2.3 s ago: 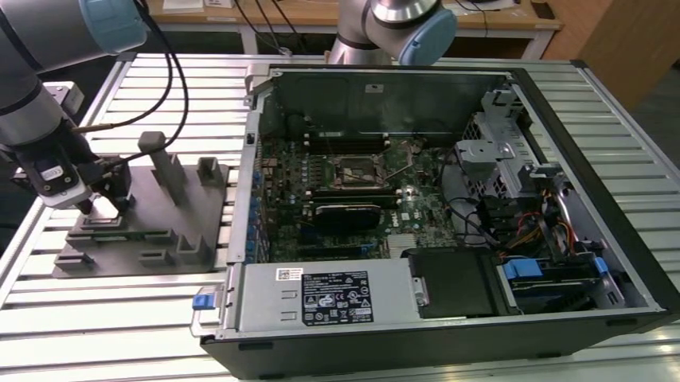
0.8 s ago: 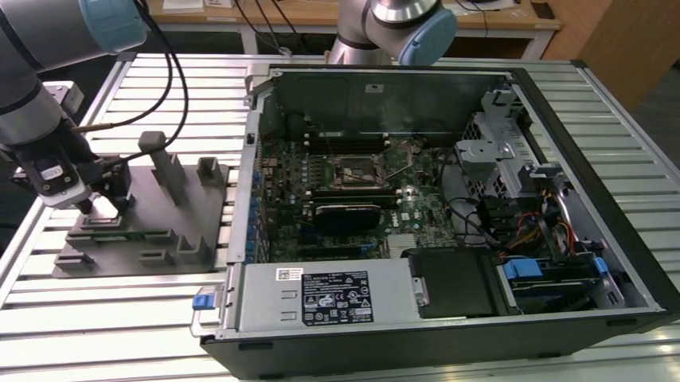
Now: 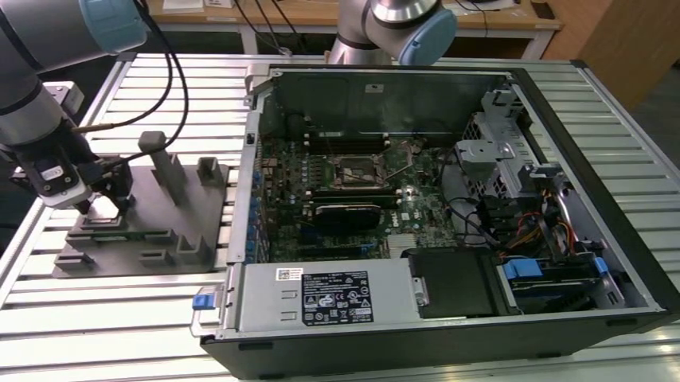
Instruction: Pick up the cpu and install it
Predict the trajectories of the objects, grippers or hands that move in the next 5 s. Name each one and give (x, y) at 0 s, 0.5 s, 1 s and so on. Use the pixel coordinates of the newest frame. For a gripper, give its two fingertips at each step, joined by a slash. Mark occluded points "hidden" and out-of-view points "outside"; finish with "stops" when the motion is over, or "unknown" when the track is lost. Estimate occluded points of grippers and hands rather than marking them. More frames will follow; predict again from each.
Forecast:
silver CPU chip: (101, 209) (101, 209) (101, 209) (101, 209) (101, 209) (100, 208) (98, 205) (95, 201) (92, 196) (89, 192) (86, 189)
gripper: (130, 211)/(101, 213) (132, 211)/(99, 214) (132, 212)/(99, 214) (132, 212)/(100, 214) (130, 212)/(102, 214) (130, 211)/(101, 213) (127, 208)/(98, 210) (125, 205)/(95, 207) (122, 201)/(92, 203) (120, 198)/(90, 200) (118, 195)/(87, 197)

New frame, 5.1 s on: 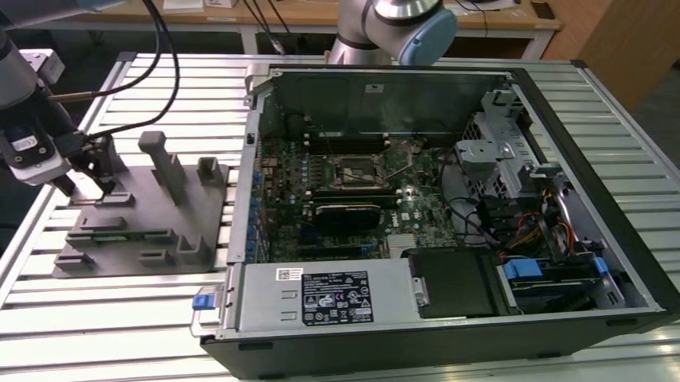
silver CPU chip: (85, 188) (81, 183) (76, 178) (71, 172) (66, 166) (61, 159) (54, 152) (46, 144) (38, 134) (32, 126) (26, 119)
gripper: (117, 195)/(86, 197) (114, 191)/(82, 192) (110, 185)/(78, 187) (106, 180)/(73, 182) (102, 174)/(69, 176) (97, 167)/(62, 169) (91, 159)/(56, 161) (86, 152)/(50, 154) (80, 143)/(42, 145) (74, 134)/(35, 136) (68, 126)/(29, 128)

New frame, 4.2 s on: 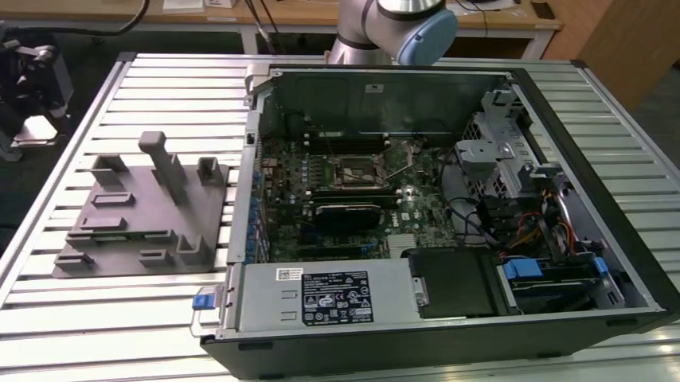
silver CPU chip: (35, 131) (29, 123) (24, 116) (18, 108) (14, 103) (14, 103) (19, 103) (30, 103) (42, 103) (55, 103) (67, 103)
gripper: (77, 139)/(39, 141) (72, 131)/(33, 133) (66, 123)/(26, 125) (62, 118)/(22, 120) (59, 115)/(18, 117) (59, 114)/(18, 116) (63, 114)/(22, 116) (74, 114)/(33, 116) (86, 114)/(45, 116) (97, 114)/(57, 116) (108, 114)/(68, 116)

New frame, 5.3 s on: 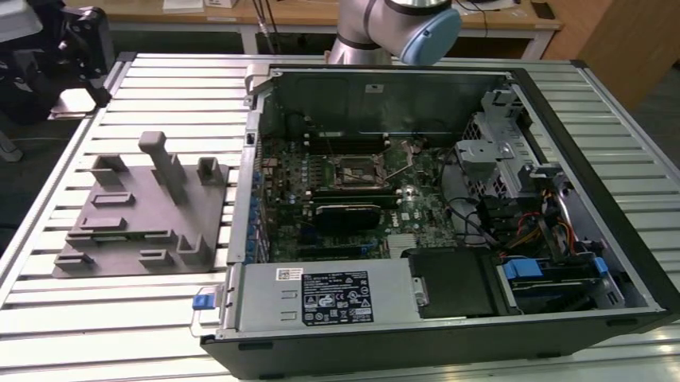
silver CPU chip: (74, 103) (87, 103) (101, 103) (117, 102) (134, 102) (152, 102) (169, 102) (187, 102) (204, 102) (221, 102) (235, 102)
gripper: (114, 114)/(74, 116) (125, 114)/(86, 116) (138, 114)/(99, 116) (153, 114)/(114, 116) (169, 113)/(131, 115) (186, 113)/(147, 115) (202, 113)/(164, 115) (216, 113)/(178, 115) (231, 113)/(194, 115) (248, 113)/(211, 115) (265, 113)/(228, 115)

